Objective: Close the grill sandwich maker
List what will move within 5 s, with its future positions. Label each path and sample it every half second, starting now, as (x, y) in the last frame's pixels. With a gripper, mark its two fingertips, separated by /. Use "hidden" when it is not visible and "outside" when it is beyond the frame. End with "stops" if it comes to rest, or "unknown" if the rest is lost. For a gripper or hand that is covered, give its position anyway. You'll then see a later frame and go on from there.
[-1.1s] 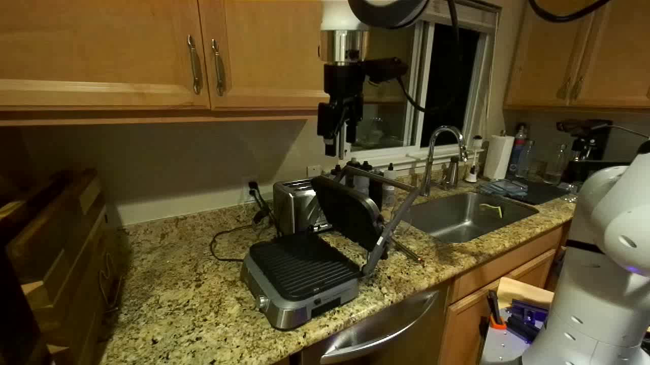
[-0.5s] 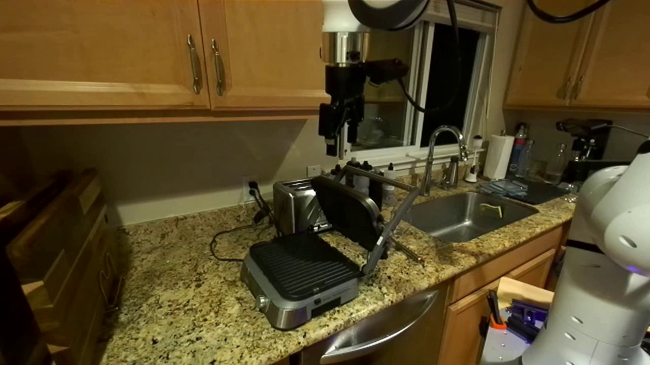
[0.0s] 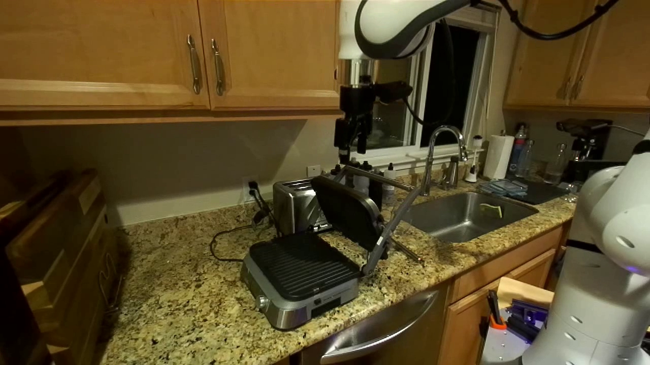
grill sandwich maker lid: (350, 211) (350, 211) (350, 211) (350, 211) (350, 211) (350, 211) (350, 211) (350, 211) (348, 210) (340, 210) (330, 211)
gripper: (361, 153)/(345, 163) (369, 160)/(358, 172) (373, 160)/(361, 172) (396, 165)/(382, 174) (391, 176)/(375, 183) (387, 180)/(371, 187) (384, 191)/(376, 194) (381, 191)/(379, 192) (379, 190)/(377, 190) (359, 181)/(358, 182) (332, 184)/(330, 184)

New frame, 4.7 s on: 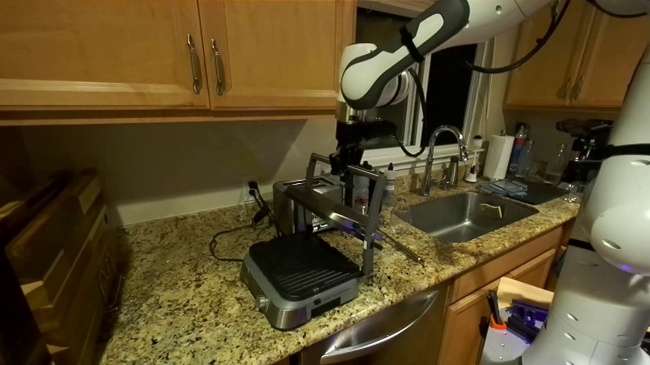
grill sandwich maker lid: (334, 210) (327, 213) (324, 215) (319, 220) (310, 236) (307, 249) (306, 252) stops
gripper: (345, 181)/(344, 182) (331, 184)/(329, 185) (331, 184)/(329, 185) (316, 190)/(314, 191) (291, 210)/(289, 211) (274, 234)/(272, 235) (267, 247)/(265, 248) (266, 249)/(263, 251) (263, 251)/(261, 253) (257, 246)/(255, 247) (263, 240)/(251, 247)

